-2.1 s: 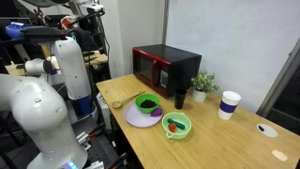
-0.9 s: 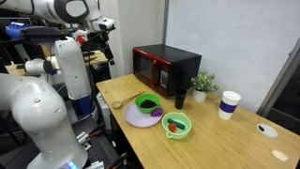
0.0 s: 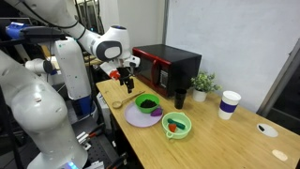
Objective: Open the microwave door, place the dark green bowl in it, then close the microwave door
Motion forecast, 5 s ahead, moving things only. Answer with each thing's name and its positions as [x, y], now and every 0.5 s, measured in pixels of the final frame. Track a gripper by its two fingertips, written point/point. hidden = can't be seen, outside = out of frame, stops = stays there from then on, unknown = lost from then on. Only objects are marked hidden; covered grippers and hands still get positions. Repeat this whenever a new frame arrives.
lavender plate: [143, 114] [143, 114] [143, 114] [143, 114] [143, 114] [143, 114] [143, 114] [143, 114] [144, 115] [145, 117] [147, 119]
dark green bowl: [147, 103] [147, 103] [147, 103] [147, 103] [147, 103] [147, 103] [147, 103] [147, 103] [148, 104] [150, 106] [152, 108]
purple toy grapes: [157, 112] [157, 112] [157, 112] [157, 112] [157, 112] [157, 112] [157, 112] [157, 112] [157, 113] [158, 116] [159, 120]
gripper: [130, 92]/[122, 85] [130, 92]/[123, 85] [131, 95]/[123, 89] [131, 97]/[121, 92] [130, 98]/[119, 94] [128, 103]/[122, 101] [129, 107]/[123, 106] [129, 109]/[124, 108] [129, 111]/[124, 110] [129, 111]/[128, 111] [130, 111]/[130, 111]

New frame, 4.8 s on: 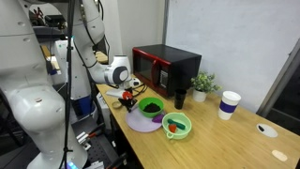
lavender plate: [146, 118] [148, 121] [153, 124] [159, 127] [166, 129] [168, 130] stops
dark green bowl: [151, 107] [154, 109] [160, 112] [166, 115] [173, 117] [175, 118] [178, 118] stops
purple toy grapes: [158, 119] [161, 122] [166, 126] [172, 130] [180, 132] [182, 133] stops
light green bowl with handles: [177, 126] [181, 128] [188, 132] [196, 135] [204, 139] [207, 140] stops
green toy cucumber: [177, 124] [179, 127] [185, 130] [191, 133] [199, 136] [203, 138] stops
red toy strawberry: [172, 128] [176, 131] [184, 135] [192, 140] [199, 143] [203, 144] stops
gripper: [130, 111]/[129, 111] [133, 112]/[132, 112] [138, 115]/[137, 114] [143, 116]/[143, 116] [149, 118]/[149, 117] [152, 119]/[150, 118] [157, 121]/[149, 118] [159, 114]/[148, 110] [157, 102]/[146, 97] [149, 89]/[138, 84] [146, 78]/[135, 73]

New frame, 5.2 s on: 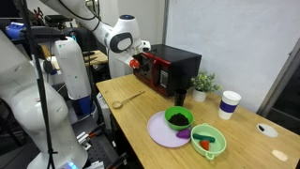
red and black microwave door: [145, 68] [145, 68] [145, 68] [145, 68] [145, 68] [145, 68] [145, 68] [144, 68] [142, 69] [140, 70] [139, 70]
gripper: [146, 75]/[135, 70] [148, 70]/[139, 66] [155, 70]/[147, 66] [158, 68]/[149, 65] [158, 69]/[150, 66] [159, 69]/[151, 65] [157, 69]/[153, 67] [156, 68]/[154, 68] [155, 69]/[152, 68] [143, 70]/[140, 69] [139, 64]/[133, 61]

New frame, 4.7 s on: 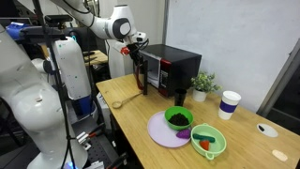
red and black microwave door: [139, 70] [139, 70] [139, 70] [139, 70] [139, 70] [139, 70] [138, 70] [136, 70] [132, 71] [124, 70] [118, 70]
gripper: [141, 68]/[137, 65] [139, 61]/[132, 57] [145, 59]/[138, 55] [153, 60]/[146, 56] [157, 62]/[150, 57] [155, 65]/[149, 60] [152, 67]/[146, 62] [147, 67]/[141, 62] [140, 67]/[135, 61] [129, 62]/[123, 56] [121, 63]/[115, 57]

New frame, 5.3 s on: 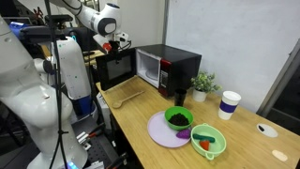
gripper: [118, 63]/[111, 57] [110, 63]/[102, 57] [121, 68]/[113, 63] [136, 74]/[128, 69] [141, 75]/[132, 70] stops

